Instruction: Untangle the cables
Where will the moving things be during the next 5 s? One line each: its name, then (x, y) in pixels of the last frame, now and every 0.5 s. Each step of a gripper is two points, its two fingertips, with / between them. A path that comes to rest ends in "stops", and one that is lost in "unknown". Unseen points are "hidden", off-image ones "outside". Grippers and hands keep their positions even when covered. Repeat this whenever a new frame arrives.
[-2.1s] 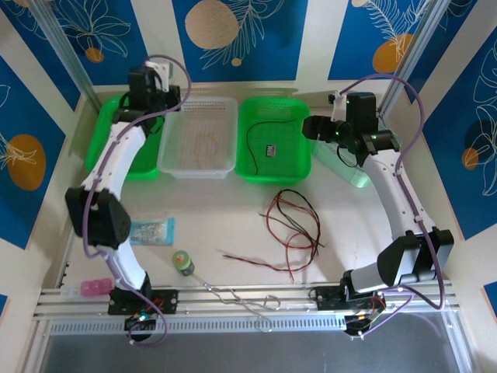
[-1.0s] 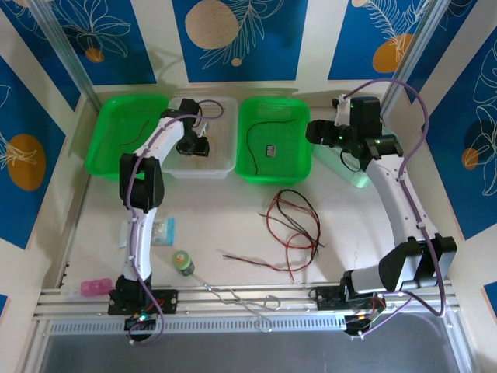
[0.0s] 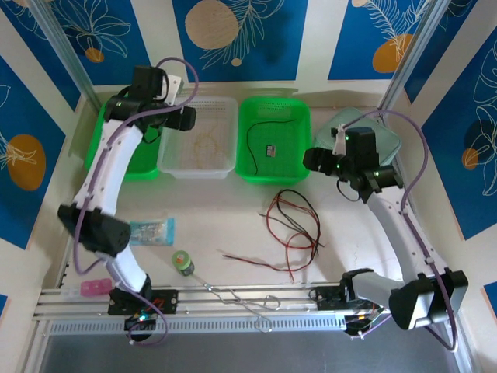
thin red wire: (284, 256) (284, 256) (284, 256) (284, 256) (284, 256) (282, 248) (280, 214) (277, 175) (265, 175) (249, 204) (246, 206)
thin black wire: (282, 247) (282, 247) (282, 247) (282, 247) (282, 247) (280, 238) (279, 205) (276, 167) (264, 167) (249, 200) (246, 202)
looped red cable: (291, 221) (291, 221) (291, 221) (291, 221) (291, 221) (290, 221) (282, 219) (272, 216) stops
robot's left gripper: (164, 112)/(190, 118) (185, 178)/(207, 182) (193, 192)/(215, 195) (179, 192)/(202, 192) (176, 193)/(199, 191) (176, 187)/(198, 186) (180, 180)/(199, 178) (182, 177)/(202, 175) (190, 168)/(206, 165) (210, 147)/(222, 146) (233, 148)/(241, 148)
robot's right gripper: (308, 157)/(327, 160) (288, 217)/(307, 221) (258, 251)/(276, 240) (240, 261)/(247, 247) (240, 256)/(241, 254) (244, 231)/(244, 231) (263, 160)/(263, 160) (272, 97)/(272, 97) (271, 94)/(271, 94) (253, 155)/(253, 155) (255, 155)/(255, 155)

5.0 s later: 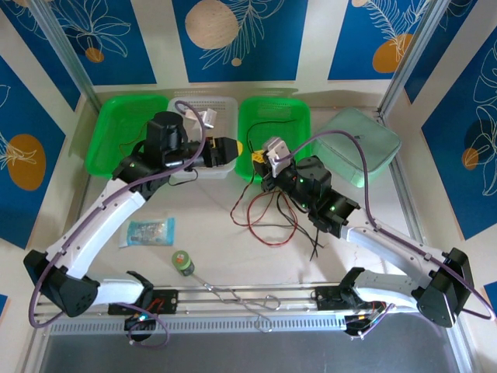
thin red wire: (246, 206) (245, 204) (245, 204) (247, 204) (250, 204) (252, 204) (252, 204) (256, 200) (268, 187) (270, 165) (239, 160)
thin black wire: (246, 202) (244, 201) (244, 201) (246, 202) (250, 202) (252, 202) (252, 202) (254, 197) (263, 180) (263, 152) (232, 143)
robot's left gripper: (233, 148)/(242, 148) (244, 144)/(252, 143) (248, 143)/(248, 143) (251, 142)/(251, 142) (261, 148)/(261, 149) (263, 150)/(263, 150) (263, 150)/(263, 150) (260, 146)/(260, 146) (242, 125)/(242, 125) (227, 97)/(227, 98) (199, 86)/(199, 86)
robot's right gripper: (255, 155)/(255, 155) (253, 156)/(253, 156) (252, 156)/(252, 156) (274, 150)/(283, 142) (269, 159)/(273, 152) (263, 158)/(265, 152) (263, 154)/(263, 154) (272, 149)/(272, 149) (283, 133)/(283, 133) (285, 107)/(286, 107) (308, 102)/(308, 102)

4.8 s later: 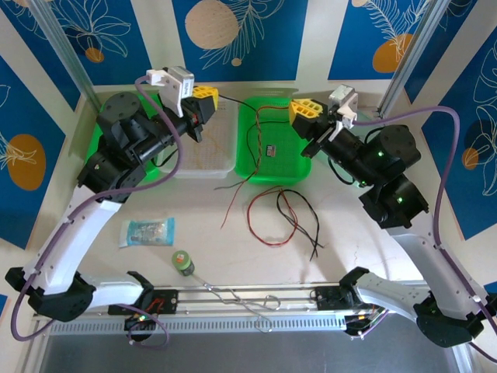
thin red wire: (253, 155) (218, 169) (196, 174) (203, 171) (215, 175) (221, 174) (224, 178) (227, 177) (231, 173) (233, 173) (239, 171)
thin black wire: (246, 139) (210, 148) (192, 152) (202, 151) (214, 153) (218, 156) (223, 160) (227, 159) (230, 156) (233, 156) (237, 155)
robot's left gripper: (216, 91)/(216, 91) (183, 87)/(183, 87) (171, 94)/(171, 94) (189, 103)/(189, 103) (200, 107)/(200, 108) (211, 115)/(211, 115) (222, 123)/(222, 123) (209, 115)/(226, 131) (215, 144)/(230, 174) (234, 152)/(243, 174) (249, 149)/(250, 151)
robot's right gripper: (293, 103)/(293, 103) (338, 101)/(338, 101) (365, 105)/(365, 105) (263, 132)/(273, 120) (236, 143)/(246, 126) (247, 126)/(253, 108) (221, 135)/(223, 124) (222, 129)/(222, 129) (229, 121)/(229, 120) stops

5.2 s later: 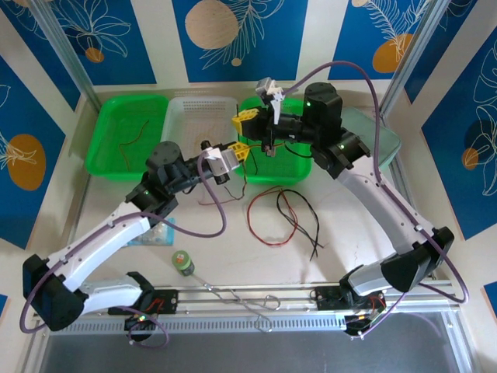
thin red wire: (242, 170) (233, 172) (243, 176) (251, 174) (253, 170) (251, 171) (248, 170) (241, 162) (237, 135) (205, 120) (187, 134)
thin black wire: (240, 155) (237, 159) (249, 154) (247, 153) (250, 151) (249, 152) (250, 152) (259, 148) (290, 125) (317, 118) (331, 124)
robot's left gripper: (248, 148)/(248, 148) (229, 144)/(229, 144) (237, 136)/(237, 136) (240, 133)/(250, 150) (232, 140)/(243, 164) (254, 142)/(261, 163) (247, 145)/(247, 145) (225, 129)/(225, 129) (194, 117)/(194, 117) (136, 107)/(136, 107) (94, 121)/(94, 121)
robot's right gripper: (234, 121)/(234, 121) (255, 111)/(255, 111) (254, 114)/(254, 114) (248, 114)/(248, 114) (254, 111)/(254, 111) (250, 114)/(250, 114) (260, 111)/(261, 111) (298, 101)/(298, 101) (346, 98)/(346, 98) (407, 111)/(407, 111) (449, 130)/(449, 131)

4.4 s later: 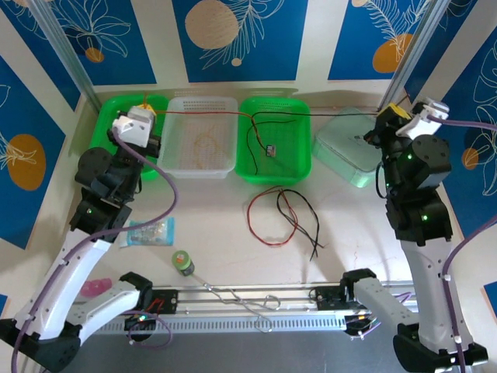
thin red wire: (209, 117) (190, 131) (172, 145) (154, 155) (141, 147) (136, 144) (138, 143) (141, 143) (136, 131) (136, 97) (118, 105)
thin black wire: (315, 117) (328, 123) (342, 129) (350, 124) (333, 73) (294, 107) (278, 134) (269, 153) (267, 148) stops
robot's left gripper: (146, 106)/(146, 106) (103, 120)/(103, 120) (88, 123)/(88, 123) (99, 121)/(99, 121) (117, 113)/(118, 113) (119, 112)/(119, 112) (126, 117)/(126, 117) (126, 111)/(126, 111) (118, 93)/(118, 93) (110, 30)/(110, 30) (91, 51)/(91, 51)
robot's right gripper: (393, 106)/(393, 106) (446, 129)/(446, 129) (446, 123)/(446, 123) (418, 71)/(419, 71) (391, 0)/(391, 0) (322, 22)/(322, 22) (286, 135)/(286, 135) (275, 160)/(283, 161) (277, 122)/(304, 127) (288, 132)/(317, 137) (296, 131)/(324, 138)

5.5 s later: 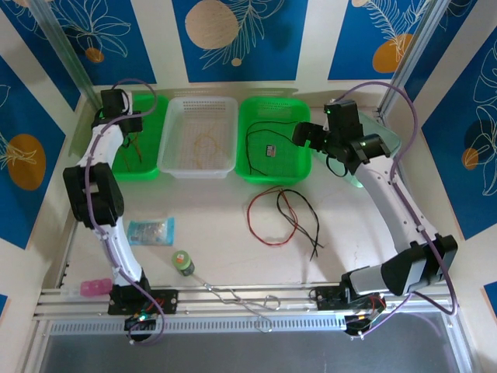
thin red wire: (133, 136) (130, 146) (128, 145) (127, 145) (124, 142) (128, 147) stops
robot's left gripper: (131, 122)/(131, 122) (129, 143)/(144, 138) (113, 125)/(138, 118) (129, 130)/(146, 119) (119, 76)/(136, 64) (142, 70)/(166, 65) (101, 124)/(131, 126) (68, 160)/(97, 155) (67, 166)/(84, 159) (72, 165)/(85, 158) (73, 160)/(82, 156)
robot's right gripper: (301, 134)/(331, 141) (309, 136)/(339, 143) (312, 142)/(342, 148) (310, 143)/(339, 150) (306, 139)/(335, 146) (305, 139)/(334, 145) (301, 147)/(330, 154) (288, 140)/(318, 145) (290, 143)/(320, 147) (286, 140)/(316, 144) (285, 138)/(315, 141)

